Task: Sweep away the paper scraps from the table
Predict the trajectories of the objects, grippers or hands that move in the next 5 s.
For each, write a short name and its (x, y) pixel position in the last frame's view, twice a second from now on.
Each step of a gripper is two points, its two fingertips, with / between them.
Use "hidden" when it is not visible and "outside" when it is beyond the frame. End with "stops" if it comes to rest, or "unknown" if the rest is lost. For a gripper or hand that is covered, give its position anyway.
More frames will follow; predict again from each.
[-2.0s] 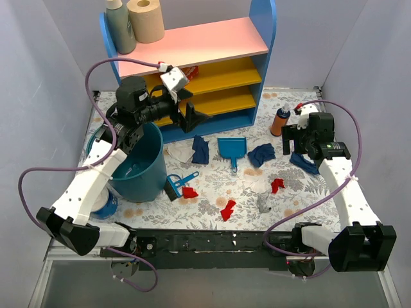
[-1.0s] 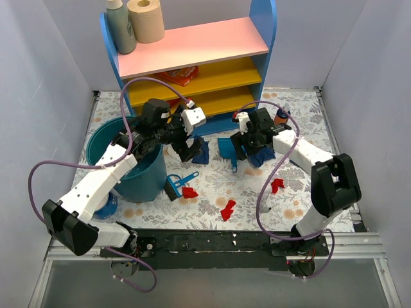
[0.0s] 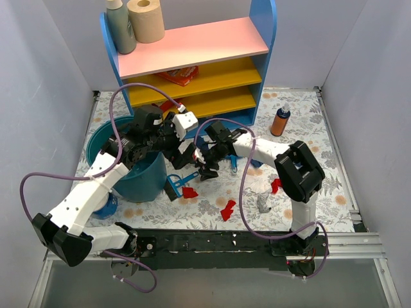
blue hand brush: (180, 184) (180, 184) (182, 184) (201, 189) (207, 155) (211, 151) (213, 148) (216, 148) (216, 147) (216, 147) (217, 139)
folded red paper scrap: (189, 193) (189, 193) (192, 194) (210, 201) stops
robot's left gripper: (182, 139)/(195, 159) (180, 137)/(194, 157) (181, 132)/(194, 153) (188, 117)/(202, 138) (191, 117)/(202, 141) (205, 132)/(205, 155) (207, 144)/(207, 145) (210, 146)/(210, 148) (211, 144)/(211, 145) (209, 140)/(210, 146) (212, 134)/(213, 142)
robot's right gripper: (201, 180)/(196, 167) (197, 181)/(194, 170) (196, 177)/(196, 175) (219, 185)/(219, 185) (222, 159)/(222, 159) (226, 152)/(226, 152) (225, 149)/(225, 148) (234, 141)/(240, 126) (233, 148)/(234, 136) (229, 145)/(229, 145) (231, 132)/(231, 132)

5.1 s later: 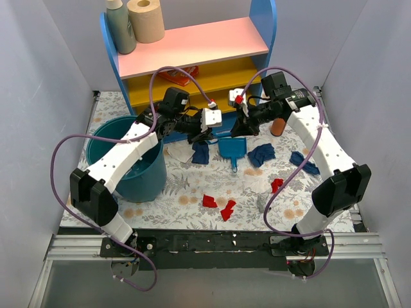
blue hand brush: (217, 137) (221, 141) (221, 142) (221, 142) (219, 140) (219, 141) (221, 145) (261, 139) (278, 151) (279, 155) (278, 158)
robot's left gripper: (214, 137)/(214, 139) (217, 143)/(217, 144) (221, 142)/(221, 143) (220, 141)/(220, 142) (219, 139)/(220, 140) (220, 140)/(220, 140) (216, 133)/(221, 143) (219, 142)/(229, 153) (219, 156)/(230, 162) (224, 162)/(237, 165) (227, 166)/(240, 168)
robot's right gripper: (231, 133)/(231, 133) (237, 129)/(238, 117) (236, 138)/(235, 129) (230, 139)/(230, 134) (228, 138)/(227, 135) (226, 136)/(226, 134) (229, 138)/(229, 137) (271, 137)/(272, 137) (284, 149)/(285, 149) (284, 152)/(285, 152) (283, 157)/(285, 156)

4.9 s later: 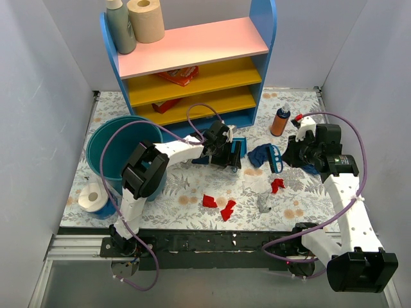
blue hand brush: (278, 158) (276, 157) (275, 159) (274, 161) (274, 162) (274, 162) (274, 162) (271, 163) (268, 150) (231, 152) (196, 148)
blue dustpan: (232, 151) (235, 150) (236, 151) (237, 151) (238, 150) (238, 150) (238, 151) (241, 153) (228, 134) (212, 113) (204, 112)
crumpled navy paper scrap: (261, 155) (261, 155) (261, 155) (261, 155) (261, 155) (261, 155) (264, 157) (281, 172) stops
robot's left gripper: (228, 166)/(241, 168) (220, 166)/(231, 169) (219, 163)/(232, 170) (221, 163)/(232, 171) (223, 164)/(230, 169) (223, 162)/(229, 166) (224, 162)/(230, 167) (224, 163)/(227, 165) (211, 148)/(214, 150) (190, 130)/(193, 133) (183, 130)/(186, 133)
robot's right gripper: (283, 157)/(284, 156) (281, 156)/(283, 156) (279, 157)/(281, 157) (280, 158)/(281, 157) (279, 161)/(281, 161) (279, 161)/(281, 161) (279, 161)/(280, 161) (277, 161)/(278, 161) (274, 147)/(276, 147) (233, 150)/(234, 150) (197, 142)/(198, 142)

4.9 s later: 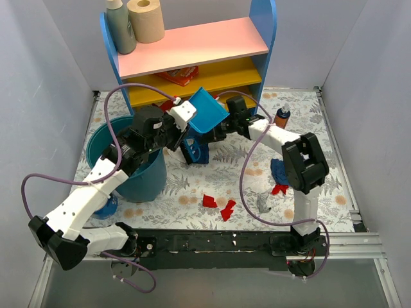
blue hand brush: (195, 149) (200, 145) (241, 154) (250, 169) (233, 185) (237, 173) (244, 157) (259, 145) (254, 147) (236, 163) (234, 163)
blue dustpan: (205, 113) (202, 107) (212, 109) (219, 116) (218, 117) (218, 122) (216, 146) (206, 174) (199, 186) (204, 186) (206, 185)
folded red paper scrap: (209, 201) (209, 201) (209, 201) (209, 201) (213, 195) (221, 177) (223, 168) (223, 168) (223, 168) (208, 184) (208, 186)
twisted red paper scrap: (228, 210) (228, 210) (228, 210) (228, 210) (229, 205) (233, 190) (230, 185) (230, 185) (230, 185) (228, 189) (226, 191)
folded navy paper scrap: (200, 151) (200, 151) (242, 158) (265, 161) stops
white paper scrap: (180, 152) (180, 152) (220, 156) (245, 161) (247, 161) (247, 161) (247, 161) (247, 161) (247, 161) (224, 175) (220, 178)
robot's left gripper: (184, 130)/(187, 133) (181, 124)/(184, 128) (191, 124)/(193, 128) (200, 132)/(202, 136) (198, 130)/(201, 134) (197, 133)/(200, 136) (194, 157)/(196, 160) (189, 177)/(190, 180) (178, 185)/(179, 189) (183, 187)/(184, 190) (190, 186)/(191, 189)
robot's right gripper: (200, 141)/(201, 141) (205, 140)/(206, 141) (248, 150)/(249, 151) (260, 155)/(261, 154) (229, 192)/(229, 191) (241, 173)/(242, 173) (253, 145)/(254, 144) (270, 138)/(271, 138) (258, 143)/(259, 142) (239, 157)/(240, 156) (238, 156)/(239, 156)

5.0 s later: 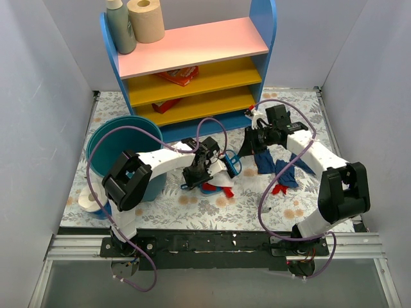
blue hand brush: (234, 162) (239, 165) (232, 179) (234, 176) (232, 172) (235, 168) (237, 161) (244, 159) (247, 158) (237, 163) (235, 161)
blue dustpan: (206, 185) (198, 184) (202, 184) (209, 182) (208, 180) (212, 182) (214, 182) (214, 182) (214, 181) (215, 180) (217, 179)
folded red paper scrap: (209, 186) (200, 187) (204, 187) (211, 184) (211, 181) (213, 182) (213, 182) (213, 183) (213, 182) (214, 182) (215, 181)
twisted red paper scrap: (226, 191) (218, 194) (222, 192) (227, 187) (227, 184) (227, 184) (228, 182) (229, 181) (229, 181) (227, 179) (227, 177)
robot's left gripper: (189, 186)/(191, 189) (180, 184)/(181, 187) (184, 185)/(185, 188) (191, 184)/(193, 187) (190, 180)/(191, 183) (192, 184)/(194, 190) (190, 186)/(192, 190) (190, 187)/(192, 190) (190, 186)/(192, 189) stops
robot's right gripper: (238, 155)/(239, 154) (244, 159)/(245, 158) (239, 171)/(239, 170) (240, 168)/(240, 168) (239, 163)/(240, 163) (240, 160)/(241, 160) (244, 154)/(245, 154) (249, 152)/(250, 151) (253, 152)/(254, 151) (239, 157)/(241, 157) (239, 155)/(241, 154)

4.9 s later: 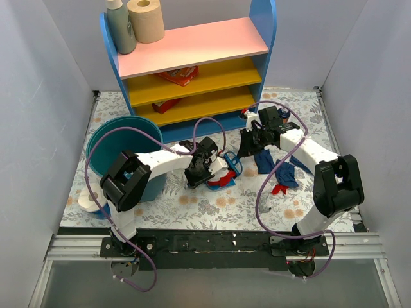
blue hand brush: (234, 162) (240, 156) (251, 152) (261, 155) (255, 156) (254, 161) (253, 163) (254, 165) (254, 165) (259, 154) (276, 150)
blue dustpan: (216, 179) (218, 175) (222, 170) (233, 137) (209, 110) (150, 114) (127, 118) (126, 121) (128, 105) (167, 89) (208, 95)
folded red paper scrap: (215, 181) (218, 178) (221, 173) (231, 144) (207, 119) (156, 122) (137, 128) (138, 157) (139, 171) stops
twisted red paper scrap: (227, 178) (231, 173) (235, 168) (248, 137) (225, 108) (166, 112) (147, 123) (144, 154) (144, 169) stops
white paper scrap: (220, 171) (222, 167) (226, 163) (237, 130) (212, 101) (151, 104) (129, 116) hidden hidden hidden hidden
robot's left gripper: (193, 184)/(195, 188) (196, 181)/(198, 184) (198, 179)/(200, 182) (207, 151)/(209, 154) (181, 128)/(184, 132) (123, 138)/(127, 141) (89, 135)/(92, 139) (85, 128)/(85, 133) (84, 114)/(86, 119) (116, 83)/(118, 88) (179, 98)/(181, 103)
robot's right gripper: (238, 155)/(239, 155) (244, 150)/(245, 149) (255, 144)/(256, 143) (265, 147)/(266, 147) (259, 150)/(261, 150) (258, 155)/(259, 155) (257, 156)/(259, 156) (259, 159)/(260, 158) (260, 159)/(261, 159) (262, 146)/(263, 146) (280, 145)/(282, 145)

